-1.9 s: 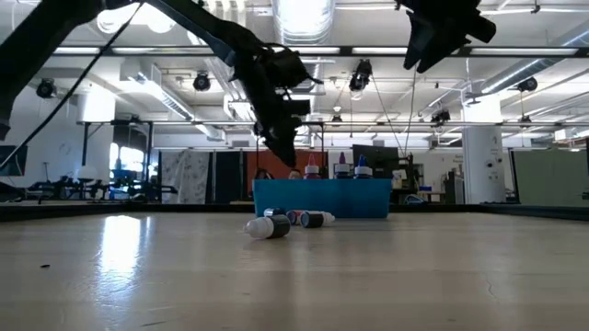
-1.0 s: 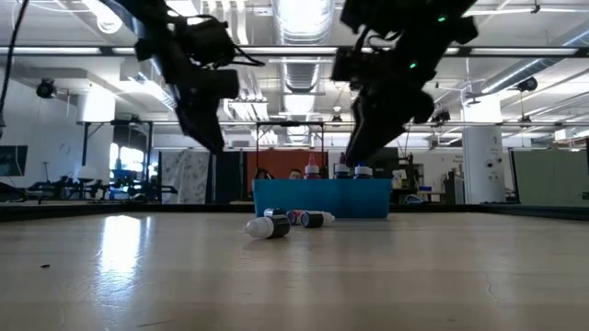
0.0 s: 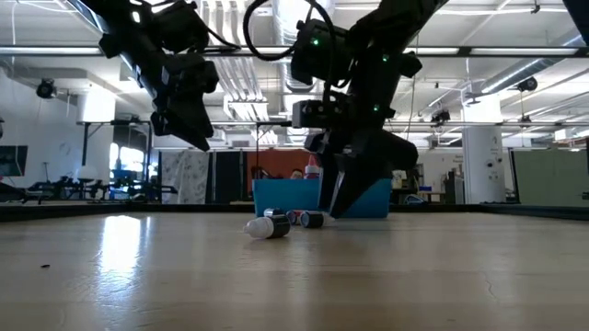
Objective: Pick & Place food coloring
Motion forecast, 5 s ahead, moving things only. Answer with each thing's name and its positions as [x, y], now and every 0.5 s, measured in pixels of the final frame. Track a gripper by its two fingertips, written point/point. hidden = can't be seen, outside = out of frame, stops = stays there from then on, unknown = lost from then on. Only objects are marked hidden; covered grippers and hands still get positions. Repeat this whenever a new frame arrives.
dark-label food coloring bottle: [318, 220] [318, 220] [318, 220] [314, 210] [308, 198] hidden hidden hidden hidden hidden hidden
robot's left gripper: [208, 148]/[212, 139] [208, 147]/[213, 138] [209, 147]/[215, 138] [209, 147]/[215, 138] [209, 147]/[215, 138] [210, 146]/[216, 137] [207, 151]/[213, 141] [235, 171]/[245, 160] [266, 186]/[257, 192] [277, 208]/[267, 215] [265, 216]/[258, 221]
robot's right gripper: [333, 214]/[322, 208] [335, 216]/[324, 212] [334, 224]/[326, 220] [333, 225]/[330, 223] [313, 181]/[313, 181] [331, 123]/[334, 124] [325, 121]/[336, 126] [372, 128]/[390, 132] [393, 125]/[405, 127] [411, 120]/[424, 121] [428, 121]/[444, 122]

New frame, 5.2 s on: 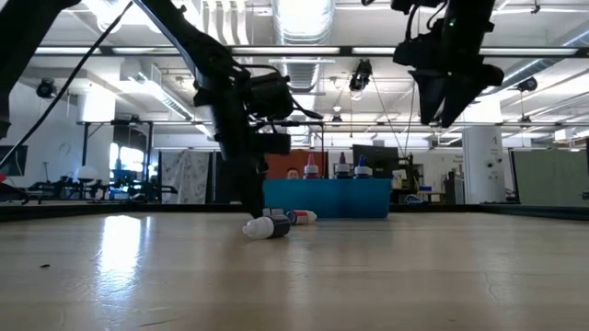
blue food coloring bottle: [271, 215] [271, 215] [268, 215] [267, 215] [266, 215] [269, 215] [274, 215] [275, 215] [275, 215] [277, 215] [287, 164]
robot's left gripper: [262, 217]/[260, 221] [266, 216]/[266, 218] [266, 215]/[266, 215] [274, 168]/[274, 168] [266, 200]/[260, 203] [265, 218]/[259, 222] [266, 218]/[263, 220] [267, 218]/[266, 220] [267, 223]/[267, 225] [272, 222]/[272, 223] [277, 213]/[278, 213]

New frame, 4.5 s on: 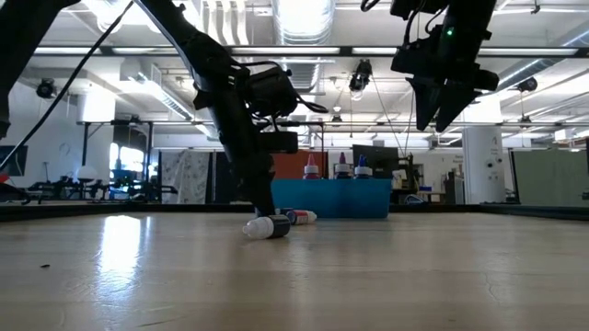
blue food coloring bottle: [277, 215] [287, 164] [294, 133] hidden hidden hidden hidden hidden hidden hidden hidden
red food coloring bottle: [301, 217] [301, 217] [301, 217] [301, 217] [301, 217] [301, 217] [301, 217] [313, 187] [325, 157] [338, 127] hidden
robot's left gripper: [272, 222]/[272, 223] [277, 213]/[278, 213] [287, 148]/[287, 149] [278, 161]/[284, 162] [267, 146]/[269, 146] [228, 154]/[235, 152] [186, 162]/[194, 159] [177, 164]/[184, 163] [181, 164]/[188, 163] [192, 160]/[200, 157] [229, 151]/[237, 143]
robot's right gripper: [421, 130]/[438, 130] [421, 130]/[438, 130] [422, 132]/[438, 132] [422, 133]/[437, 132] [371, 128]/[369, 131] [333, 185]/[324, 183] [313, 218]/[301, 213] [318, 225]/[312, 222] [303, 150]/[303, 150] [334, 132]/[337, 134] [340, 121]/[348, 126]

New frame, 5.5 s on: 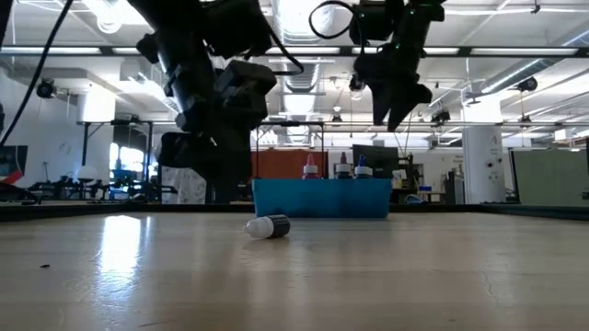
black food coloring bottle with white cap: [268, 227] [268, 227] [268, 227] [268, 227] [268, 215] [272, 162] [273, 134] [272, 141] hidden hidden hidden
robot's left gripper: [231, 195]/[246, 183] [219, 193]/[237, 181] [248, 221]/[268, 211] [242, 249]/[258, 248] [258, 245]/[264, 245] [258, 190]/[260, 191] [271, 132]/[273, 131] [274, 148]/[279, 145] [252, 125]/[259, 118] [229, 56]/[234, 44] [217, 44]/[219, 28]
robot's right gripper: [376, 125]/[387, 130] [406, 124]/[420, 126] [427, 98]/[446, 101] [435, 103]/[454, 106] [433, 104]/[453, 106] [434, 101]/[452, 102] [439, 95]/[458, 98] [431, 99]/[451, 101] [420, 92]/[440, 96] [400, 49]/[415, 64] outside/[411, 15]

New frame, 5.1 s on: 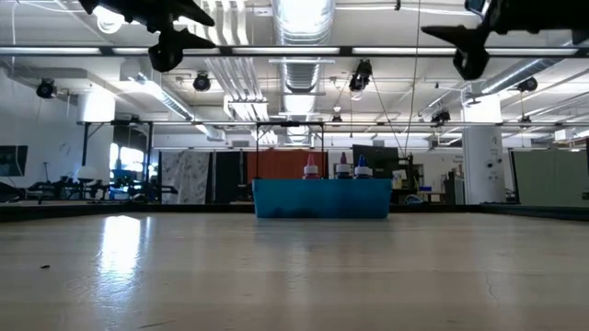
robot's left gripper: [215, 44]/[217, 27] [200, 24]/[197, 5] [184, 78]/[180, 59] [157, 145]/[155, 128] [130, 70]/[115, 46] [83, 47]/[56, 16] [125, 74]/[104, 57] [147, 94]/[136, 81] stops
robot's right gripper: outside/[418, 23] [446, 41]/[437, 69] [445, 88]/[442, 109] [451, 97]/[448, 117] [456, 71]/[450, 94] stops

